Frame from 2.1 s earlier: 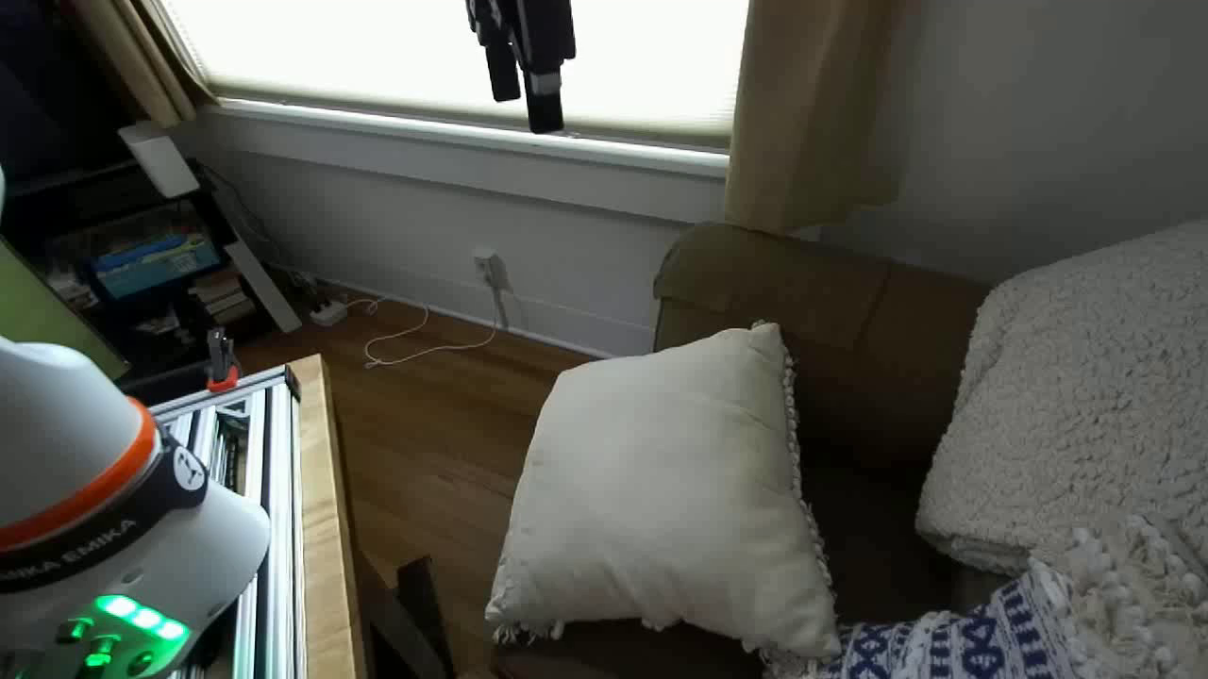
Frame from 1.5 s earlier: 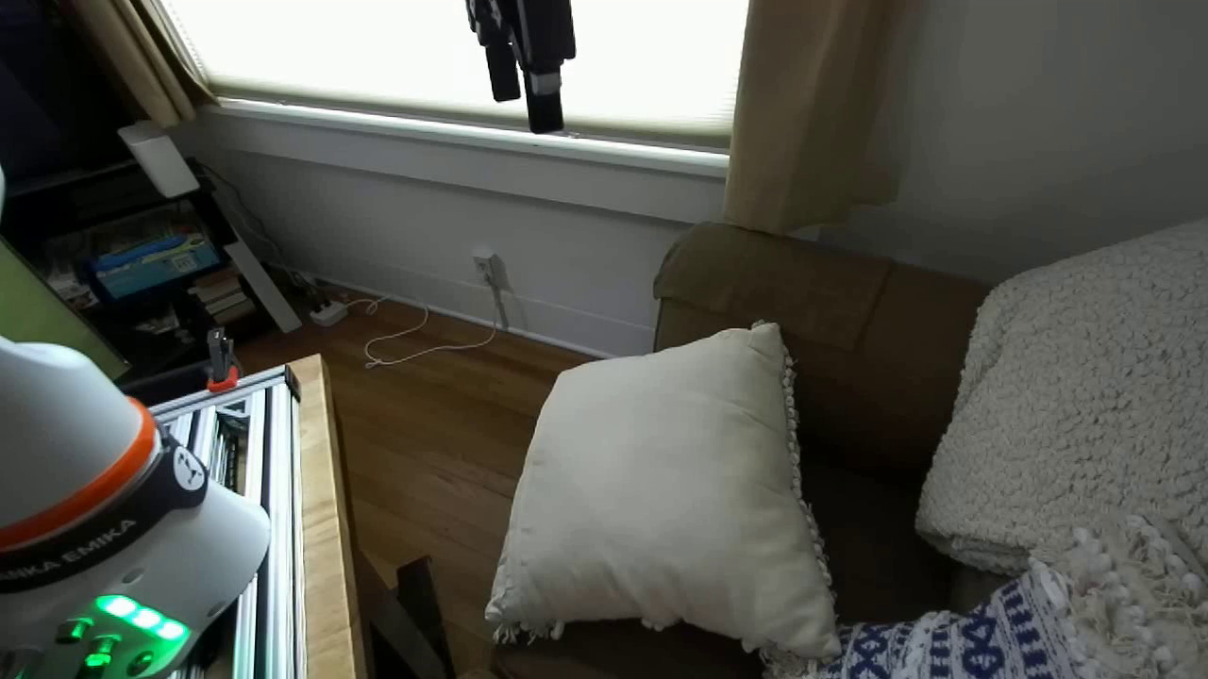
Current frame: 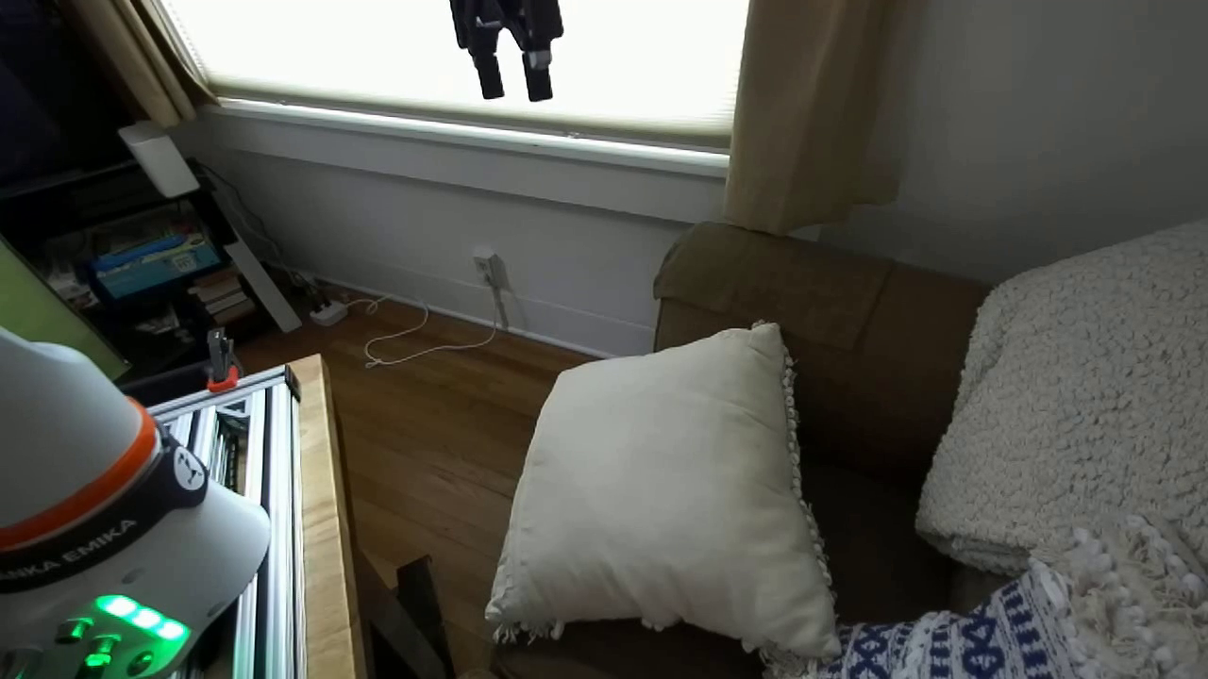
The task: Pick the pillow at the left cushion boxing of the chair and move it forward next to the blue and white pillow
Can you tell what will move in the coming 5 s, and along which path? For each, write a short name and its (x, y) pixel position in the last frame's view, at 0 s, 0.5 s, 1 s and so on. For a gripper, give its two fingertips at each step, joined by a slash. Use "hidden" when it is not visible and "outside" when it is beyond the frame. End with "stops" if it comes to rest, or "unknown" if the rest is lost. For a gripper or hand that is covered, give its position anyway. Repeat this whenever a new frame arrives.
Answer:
gripper: (543, 100)/(498, 100) (532, 159)/(513, 165) (541, 188)/(527, 193) (542, 183)/(527, 189) (527, 240)/(515, 247) (548, 295)/(545, 299) (569, 308)/(569, 309) (571, 308)/(570, 308) (570, 340)/(563, 339) (571, 369)/(563, 365) (578, 361)/(566, 360)

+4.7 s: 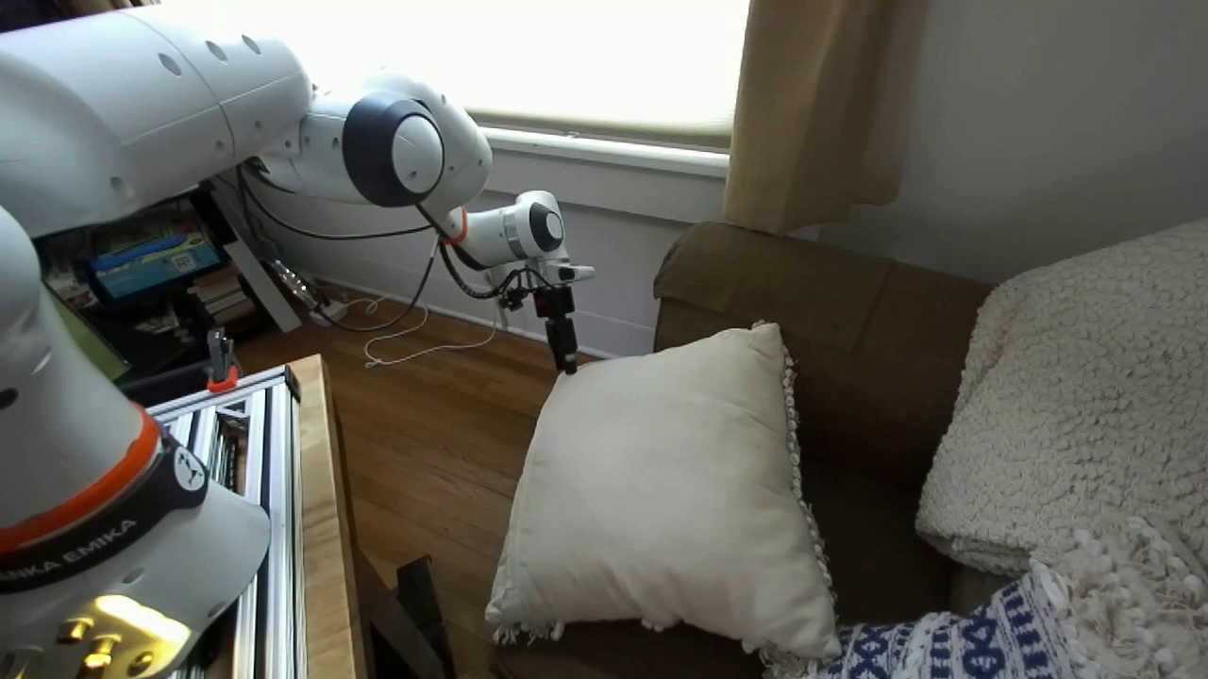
cream tasseled pillow: (664, 490) (664, 490) (664, 490) (664, 490) (670, 492) (677, 489) (686, 480) (702, 470) (724, 461) (740, 458) (737, 453)
gripper: (573, 370)/(563, 367) (579, 361)/(564, 362) (583, 371)/(567, 375) (583, 375)/(577, 376) (596, 356)/(595, 356) (610, 322)/(608, 323) (629, 306)/(627, 306) (655, 288)/(653, 287) (682, 264)/(682, 263) (684, 277)/(686, 274) (682, 263)/(683, 261)

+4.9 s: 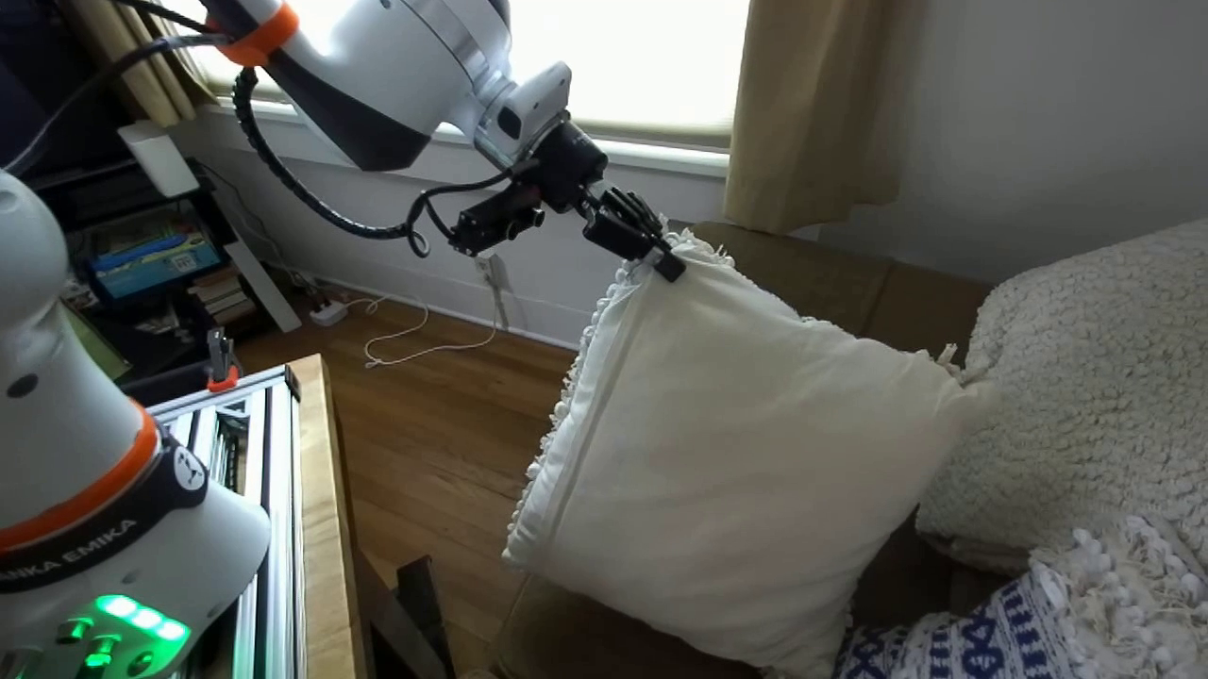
cream tasseled pillow: (734, 456) (755, 428) (776, 400) (791, 390) (782, 440) (791, 430) (849, 364) (875, 380) (893, 407) stops
gripper: (679, 270)/(681, 267) (742, 196)/(744, 192) (792, 124)/(795, 119) (795, 112)/(801, 105) (784, 159)/(791, 152) (797, 166)/(802, 159) (883, 109)/(886, 103) (925, 181)/(929, 175) (990, 159)/(1022, 115) (872, 253)/(929, 207) (828, 245)/(886, 209)

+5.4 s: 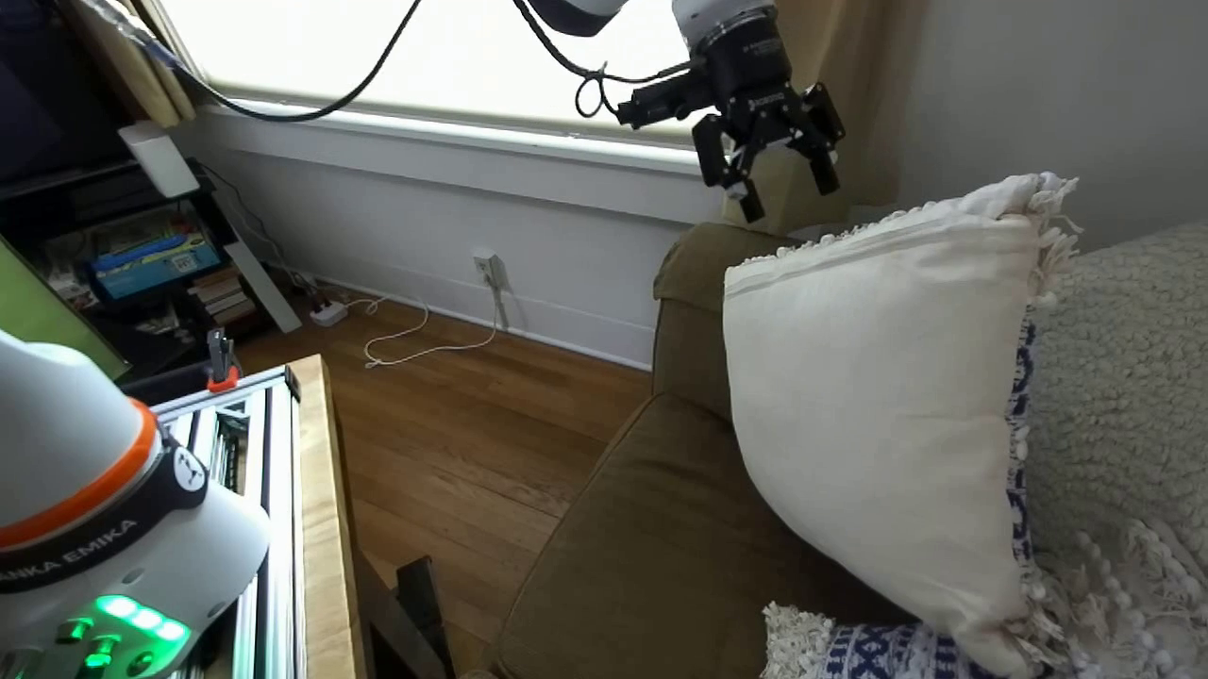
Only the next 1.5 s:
gripper: (763, 217)/(830, 190) (645, 212)/(738, 199) (582, 231)/(699, 236) (435, 207)/(551, 230)

